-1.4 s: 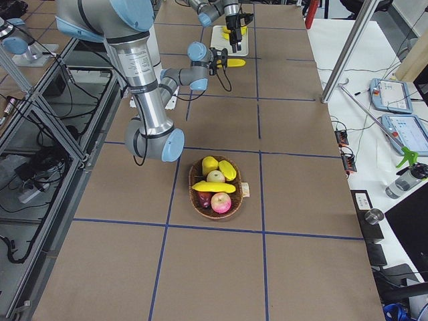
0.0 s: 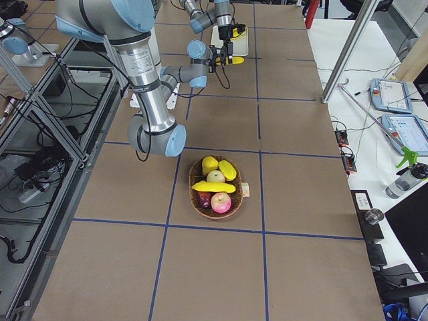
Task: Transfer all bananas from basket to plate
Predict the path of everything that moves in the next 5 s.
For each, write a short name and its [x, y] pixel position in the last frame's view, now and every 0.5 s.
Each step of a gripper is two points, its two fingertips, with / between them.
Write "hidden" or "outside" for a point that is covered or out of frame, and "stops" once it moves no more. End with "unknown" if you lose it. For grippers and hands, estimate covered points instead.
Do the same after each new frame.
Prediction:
yellow banana: [230, 60] [232, 58] [234, 56] [237, 54] [236, 47] [235, 39] [234, 35] [235, 36] stops
robot's left gripper: [230, 66]/[231, 66] [230, 66]/[231, 66] [233, 65]/[234, 65] [240, 59]/[243, 60] [238, 48]/[241, 49] [239, 34]/[242, 36] [244, 34]/[247, 35] [243, 38]/[246, 39] [238, 37]/[242, 38] [234, 32]/[241, 35] [233, 36]/[239, 38]
robot's right gripper: [217, 59]/[217, 66] [217, 56]/[217, 67] [217, 52]/[216, 69] [219, 65]/[218, 82] [224, 88]/[223, 103] [223, 104]/[224, 118] [223, 123]/[227, 138] [223, 128]/[228, 143] [223, 128]/[228, 143] [220, 134]/[225, 150] [209, 152]/[214, 169]

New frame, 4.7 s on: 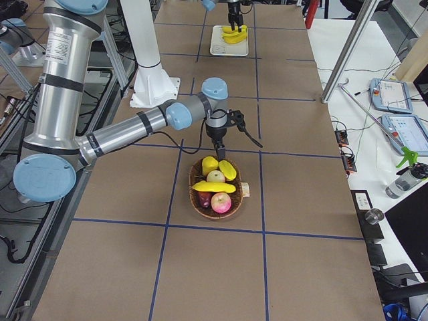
yellow banana: [214, 187] [214, 187] [214, 187] [214, 187] [214, 187] [215, 184] [216, 180] [223, 161] [230, 139] [238, 117] [237, 100]
robot's left gripper: [234, 33]/[240, 34] [233, 39]/[237, 41] [232, 41]/[236, 43] [231, 42]/[236, 44] [230, 45]/[235, 47] [230, 45]/[235, 48] [230, 45]/[235, 48] [232, 46]/[236, 48] [232, 50]/[235, 51] [232, 52]/[236, 52] [232, 54]/[237, 53]
robot's right gripper: [215, 142]/[220, 159] [210, 156]/[213, 174] [210, 167]/[210, 185] [204, 176]/[204, 194] [203, 180]/[203, 194] [203, 181]/[203, 191] [204, 179]/[204, 187] [212, 172]/[213, 180] [223, 149]/[225, 157] [228, 114]/[228, 121] [226, 85]/[226, 91]

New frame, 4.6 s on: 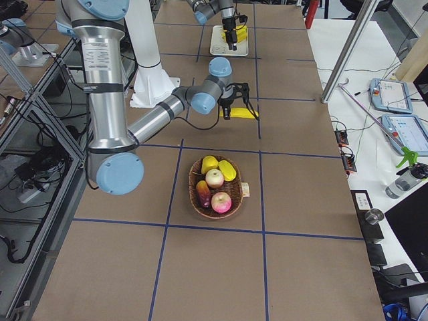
yellow banana: [239, 113] [237, 97] [235, 82] [232, 66] [231, 64] [229, 63] [228, 62] [228, 62] [227, 62] [230, 61] [232, 53]
robot's left gripper: [232, 52]/[236, 53] [231, 55]/[237, 54] [233, 60]/[241, 59] [232, 63]/[242, 62] [231, 66]/[241, 64] [231, 67]/[241, 65] [231, 68]/[239, 67] [232, 69]/[237, 69] [233, 69]/[238, 68] [237, 66]/[242, 66] [238, 59]/[242, 60]
robot's right gripper: [228, 107]/[228, 114] [226, 81]/[226, 87] [223, 70]/[223, 77] [220, 64]/[220, 71] [218, 62]/[218, 69] [217, 62]/[216, 68] [216, 61]/[216, 68] [215, 60]/[215, 68] [214, 55]/[213, 70] [219, 66]/[217, 82] [224, 90]/[223, 104]

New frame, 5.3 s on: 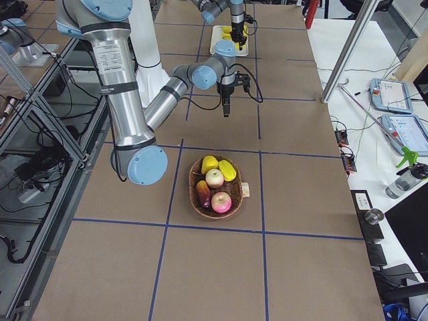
robot's left gripper: [238, 50]/[241, 52] [237, 39]/[240, 42] [239, 42]/[242, 44] [239, 40]/[245, 44] [241, 24]/[244, 30] [240, 11]/[239, 17] outside/[235, 3] outside outside stops
robot's right gripper: [225, 104]/[227, 118] [228, 136]/[235, 150] [221, 158]/[232, 175] [220, 161]/[231, 178] [215, 169]/[225, 187] [203, 188]/[210, 209] [203, 191]/[204, 215] stops

